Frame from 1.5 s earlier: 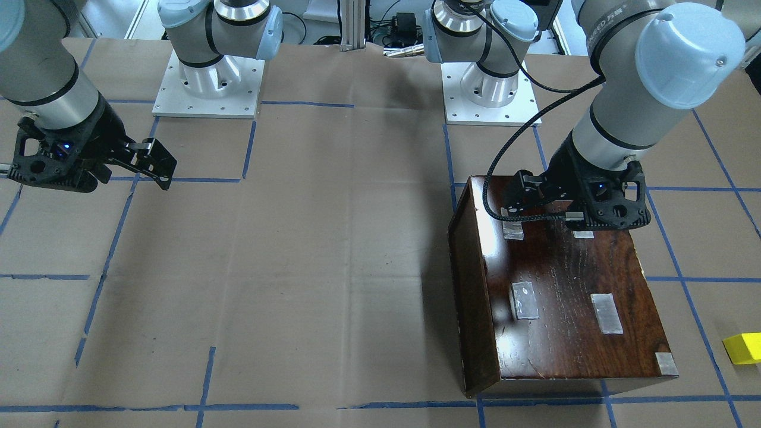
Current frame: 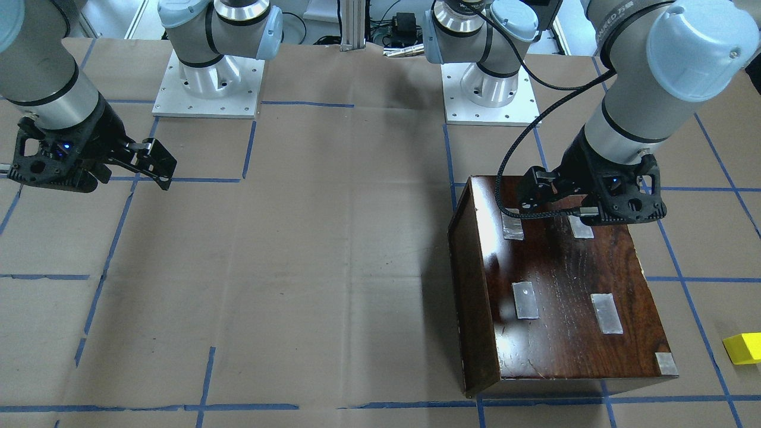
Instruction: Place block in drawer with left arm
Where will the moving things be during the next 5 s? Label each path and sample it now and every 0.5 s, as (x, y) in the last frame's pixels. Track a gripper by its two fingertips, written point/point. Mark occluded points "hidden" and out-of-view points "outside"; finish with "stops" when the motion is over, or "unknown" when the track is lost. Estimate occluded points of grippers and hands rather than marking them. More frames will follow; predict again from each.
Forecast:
robot's left gripper: (581, 209)/(526, 212) (607, 209)/(552, 211) (670, 216)/(614, 214) (713, 247)/(665, 242) (709, 279)/(667, 272) (684, 281)/(648, 274) (675, 283)/(641, 276) (671, 282)/(637, 276) (669, 282)/(635, 276) (665, 285)/(632, 279) (679, 281)/(644, 275)

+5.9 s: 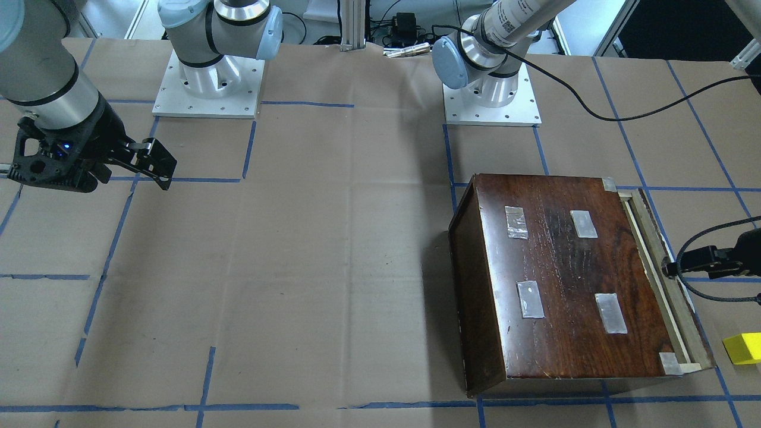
light wooden drawer: (622, 281) (634, 281) (645, 281) (657, 282) stops
robot's left gripper: (707, 274)/(669, 270) (720, 269)/(682, 267) (736, 266)/(696, 265) (747, 263)/(706, 263) (754, 262)/(714, 263) outside/(739, 279) outside/(748, 318) outside/(746, 345) outside/(737, 350) outside/(753, 345) outside

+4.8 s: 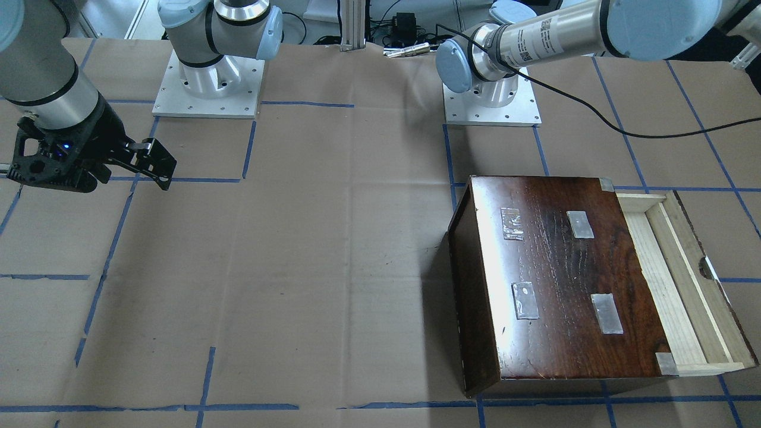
yellow block: hidden (729, 246) (687, 247) (673, 255) (668, 265) (662, 275) stops
robot's left gripper: outside outside/(740, 251) (687, 252)/(661, 251) (668, 264)/(643, 264) (668, 277)/(643, 276) (668, 278)/(643, 277) (675, 278)/(643, 277) (698, 274)/(661, 272) (701, 247)/(648, 245) (610, 207)/(553, 205) (552, 187)/(498, 184)

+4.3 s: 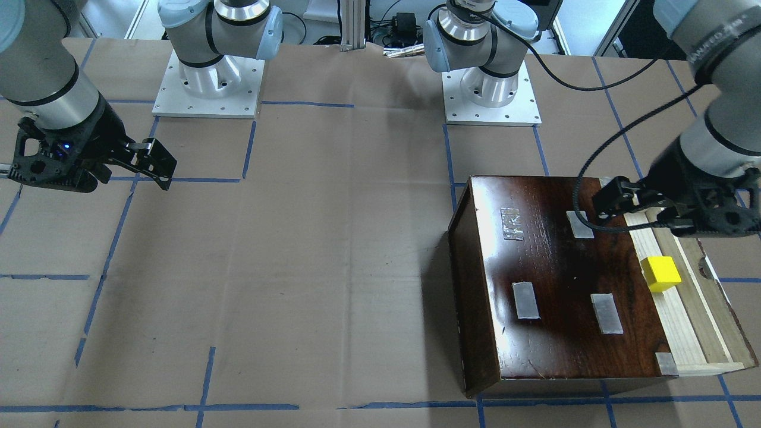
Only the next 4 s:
robot's left gripper: (658, 224)/(601, 224) (566, 195)/(511, 191) (548, 182)/(495, 179) (546, 184)/(493, 179) (539, 185)/(485, 180) (542, 191)/(488, 185) stops

